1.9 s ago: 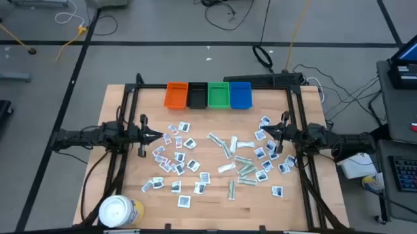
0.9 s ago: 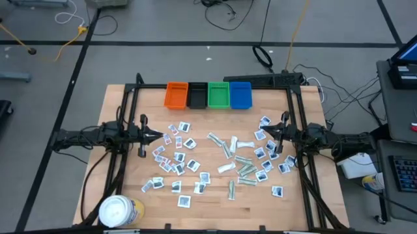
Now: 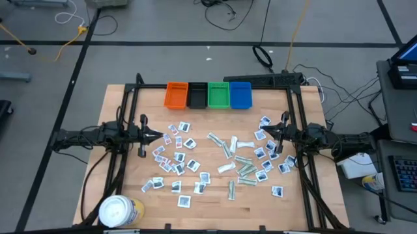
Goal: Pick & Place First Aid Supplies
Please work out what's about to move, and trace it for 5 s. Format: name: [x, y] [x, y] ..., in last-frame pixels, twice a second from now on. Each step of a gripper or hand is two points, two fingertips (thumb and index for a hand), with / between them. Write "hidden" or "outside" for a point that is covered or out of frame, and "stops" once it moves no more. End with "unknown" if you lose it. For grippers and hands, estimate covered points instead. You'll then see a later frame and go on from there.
robot's right gripper: [263, 127]/[263, 127] [263, 127]/[263, 127] [264, 126]/[264, 126] [269, 120]/[269, 120] [267, 115]/[267, 115] [263, 112]/[263, 112] [262, 114]/[262, 113] [256, 126]/[256, 125] [254, 130]/[254, 130] [270, 125]/[270, 125] [278, 123]/[278, 123]

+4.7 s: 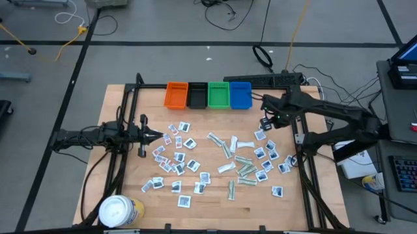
blue and white square packet: [270, 146] [270, 146] [270, 146] [270, 146] [269, 146] [269, 145] [269, 140] [269, 134] [270, 124] [267, 113] [251, 95]
robot's right gripper: [277, 124]/[277, 124] [277, 126]/[279, 125] [274, 136]/[279, 133] [271, 142]/[275, 139] [272, 143]/[274, 142] [272, 140]/[272, 140] [270, 134]/[270, 134] [272, 132]/[272, 132] [274, 117]/[274, 117] [275, 110]/[275, 110] [256, 91]/[256, 91]

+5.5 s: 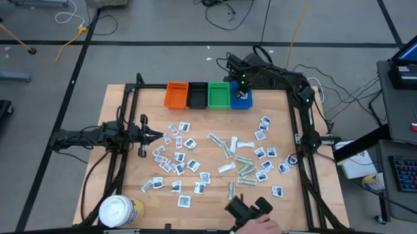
blue and white square packet: [265, 121] [265, 121] [265, 121] [265, 121] [265, 121] [265, 121] [265, 121] [265, 121] [265, 121] [263, 120] [261, 111]
robot's right gripper: [245, 91]/[245, 91] [243, 96]/[244, 94] [245, 94]/[249, 90] [252, 98]/[256, 95] [266, 110]/[270, 107] [264, 114]/[268, 111] [263, 115]/[267, 113] [263, 117]/[267, 115] [264, 118]/[266, 117] [264, 114]/[264, 114] [268, 106]/[268, 106]

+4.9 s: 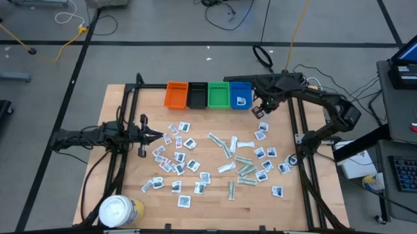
blue and white square packet: [262, 112] [255, 107] [248, 101] [243, 97] [240, 98] stops
robot's right gripper: [267, 108]/[267, 108] [267, 103]/[267, 103] [255, 95]/[255, 95] [244, 94]/[244, 94] [241, 97]/[241, 97] [239, 95]/[243, 92] [243, 94]/[248, 92] [256, 112]/[261, 111] [262, 120]/[267, 119] [262, 127]/[266, 126] [262, 126]/[262, 126]

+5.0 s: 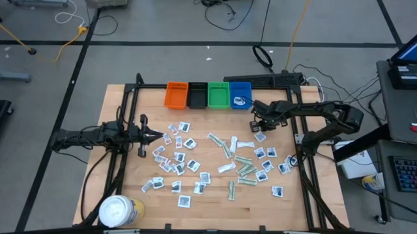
blue and white square packet: [262, 127] [258, 120] [254, 112] [247, 100] [243, 99] [243, 100] [244, 101] [244, 102] hidden [244, 102] [244, 102]
human hand: outside outside outside [263, 232]/[276, 229] [253, 226]/[269, 224] outside outside outside outside outside outside
robot's right gripper: [262, 126]/[262, 126] [262, 119]/[262, 119] [260, 111]/[260, 111] [251, 98]/[251, 98] [245, 96]/[245, 96] [243, 97]/[244, 96] [244, 98]/[249, 96] [244, 105]/[248, 103] [256, 123]/[260, 121] [260, 131]/[265, 129] [258, 136]/[263, 133]

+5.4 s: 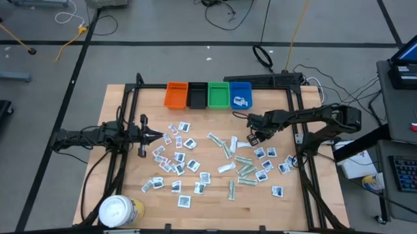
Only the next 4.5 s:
blue and white square packet: hidden hidden [249, 114] [247, 105] [243, 94] [239, 98] stops
robot's right gripper: [258, 135]/[259, 135] [257, 129]/[257, 128] [256, 119]/[256, 119] [248, 101]/[248, 101] [245, 92]/[245, 92] [242, 99]/[242, 99] [241, 101]/[247, 97] [246, 103]/[252, 99] [256, 124]/[262, 121] [267, 141]/[273, 138]

